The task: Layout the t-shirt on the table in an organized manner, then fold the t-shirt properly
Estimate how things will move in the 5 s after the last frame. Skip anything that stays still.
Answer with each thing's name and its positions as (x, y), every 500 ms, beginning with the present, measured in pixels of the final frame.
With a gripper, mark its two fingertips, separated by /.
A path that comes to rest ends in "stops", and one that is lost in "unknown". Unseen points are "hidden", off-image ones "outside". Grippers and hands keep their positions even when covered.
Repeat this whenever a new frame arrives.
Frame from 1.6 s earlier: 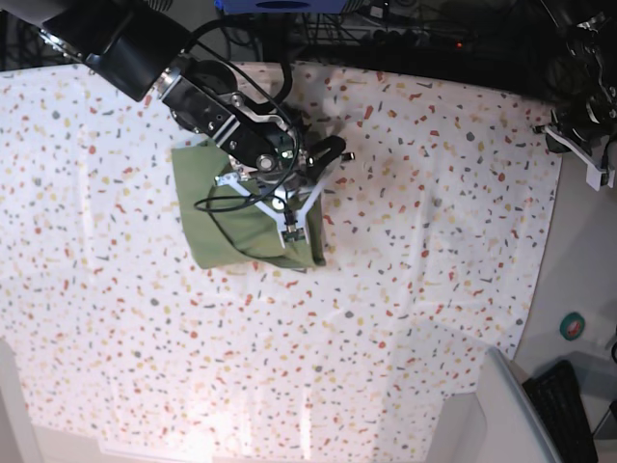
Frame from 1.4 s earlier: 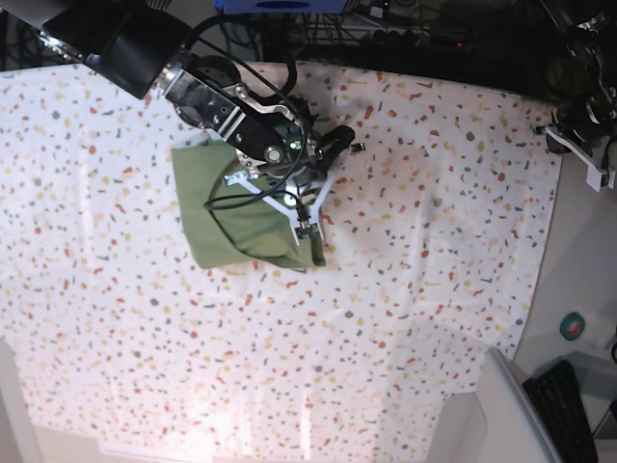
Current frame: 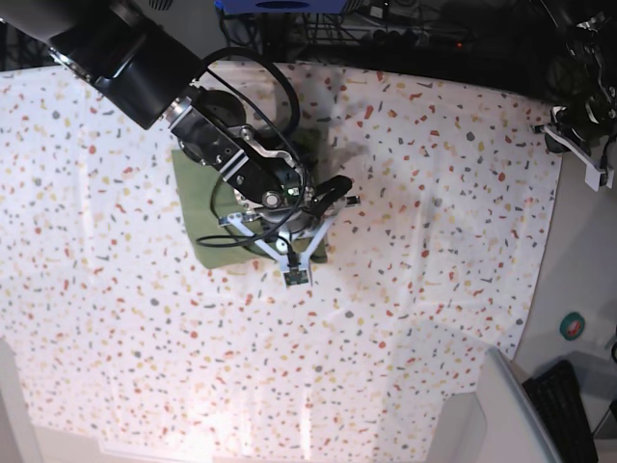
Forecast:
green t-shirt: (247, 197) (247, 197) (247, 197) (247, 197) (261, 185) (271, 171) (252, 162) (247, 164) (242, 167) stops
robot's left gripper: (551, 147)/(550, 147) (474, 156)/(474, 156) (385, 195)/(333, 185) (317, 196)/(271, 188) (309, 199)/(284, 203) (328, 207)/(324, 204) (250, 226)/(249, 220) (244, 222)/(243, 216) (230, 250)/(226, 203) (257, 241)/(257, 241) (280, 155)/(280, 154)
robot's right gripper: (294, 240)/(294, 240) (284, 238)/(284, 238) (166, 230)/(165, 229) (153, 226)/(153, 226) (88, 225)/(88, 225) (50, 218)/(50, 218) (59, 204)/(59, 204) (63, 201)/(62, 200) (63, 201)/(63, 200) (154, 160)/(154, 160) (189, 164)/(189, 164)

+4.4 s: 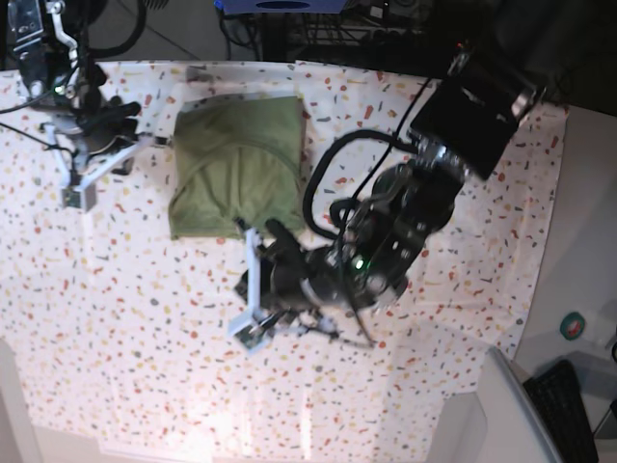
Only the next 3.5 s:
robot's left gripper: (242, 295)/(237, 289) (271, 159)/(271, 159) (294, 140)/(294, 140) (284, 152)/(284, 152) (288, 114)/(288, 114) (357, 22)/(357, 22) outside outside
robot's right gripper: (119, 178)/(119, 178) (191, 161)/(191, 161) (184, 143)/(184, 143) (189, 159)/(189, 159) (191, 136)/(191, 136) (123, 47)/(123, 47) outside outside

